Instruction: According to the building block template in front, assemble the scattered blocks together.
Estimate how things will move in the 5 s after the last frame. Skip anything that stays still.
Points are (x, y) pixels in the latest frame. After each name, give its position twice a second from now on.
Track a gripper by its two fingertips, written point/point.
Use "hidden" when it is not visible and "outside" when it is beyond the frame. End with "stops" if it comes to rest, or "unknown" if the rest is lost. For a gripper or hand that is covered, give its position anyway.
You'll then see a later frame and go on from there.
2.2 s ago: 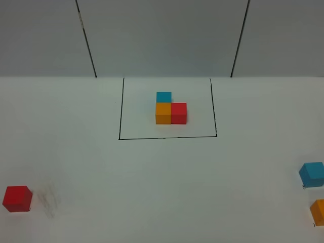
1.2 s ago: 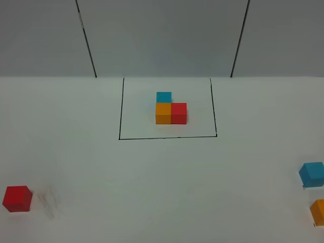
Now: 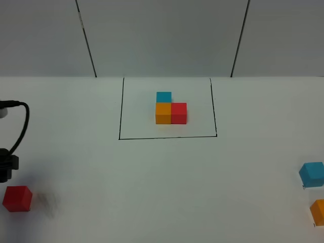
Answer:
red cube: (18, 198) (18, 198) (18, 198) (18, 198) (20, 194) (73, 173) (136, 166) (178, 174) (184, 188) (188, 187) (188, 187)
left gripper: (2, 181)/(0, 182) (22, 189)/(0, 191) (31, 197)/(0, 199) (31, 200)/(2, 202) (31, 196)/(6, 195) (73, 188)/(66, 165) (131, 187)/(132, 157) (173, 194)/(175, 167) (183, 206)/(184, 179) (187, 207)/(187, 180) (181, 200)/(181, 173)

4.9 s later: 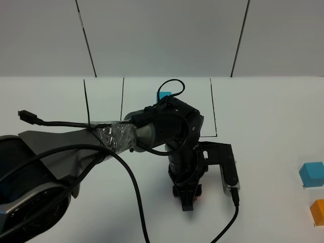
left gripper: (188, 209)/(188, 180) (143, 155)/(147, 134) (99, 101)/(107, 88) (54, 47)/(66, 42) outside outside outside outside outside outside outside

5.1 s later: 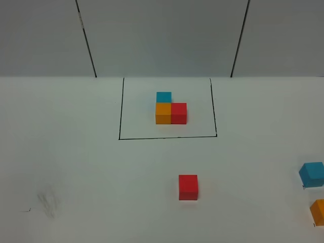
right gripper: outside outside outside outside outside (321, 197)/(323, 195) (318, 198)/(323, 196) (310, 204)/(323, 202) (305, 211)/(323, 209) (305, 216)/(323, 214) (312, 218)/(323, 215)

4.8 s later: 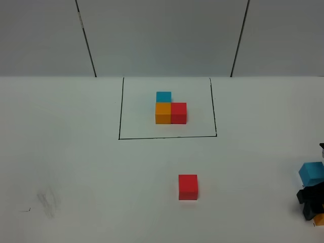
orange cube: (322, 212) (323, 206) (300, 190) (241, 174) (187, 161) (165, 164) (161, 168) (162, 177) (159, 183) (164, 186) (168, 186)
right gripper: (307, 219)/(323, 216) (318, 212)/(323, 209) (302, 199)/(301, 192) (247, 193)/(244, 173) (199, 188)/(192, 158) (185, 188)/(170, 159) (172, 190)/(163, 162) (165, 197)/(163, 170) (162, 202)/(161, 175) (166, 204)/(165, 178) (168, 204)/(168, 177)

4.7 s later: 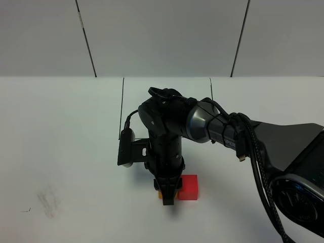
blue cube: hidden hidden hidden hidden hidden (312, 175) (312, 175) (312, 174) (311, 170) (310, 166) (295, 162)
right gripper: (169, 203)/(168, 177) (168, 204)/(168, 178) (166, 205)/(167, 178) (163, 207)/(165, 174) (170, 182)/(185, 146) (198, 134)/(234, 108) (278, 147)/(323, 138) (293, 163)/(323, 159) (296, 165)/(323, 162) (299, 166)/(323, 164) (286, 166)/(309, 164)

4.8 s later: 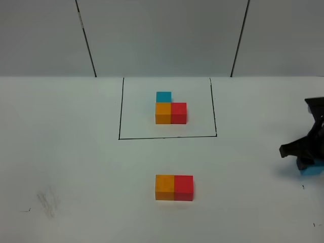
blue cube: (310, 163) (265, 159) (219, 155) (174, 152) (169, 155) (167, 159) (167, 164) (167, 169) stops
right gripper: (301, 168)/(323, 166) (255, 164)/(278, 162) (209, 160)/(231, 159) (162, 156)/(185, 155) (158, 160)/(180, 159) (156, 164)/(178, 163) (157, 169)/(178, 169) (156, 174)/(178, 173) stops

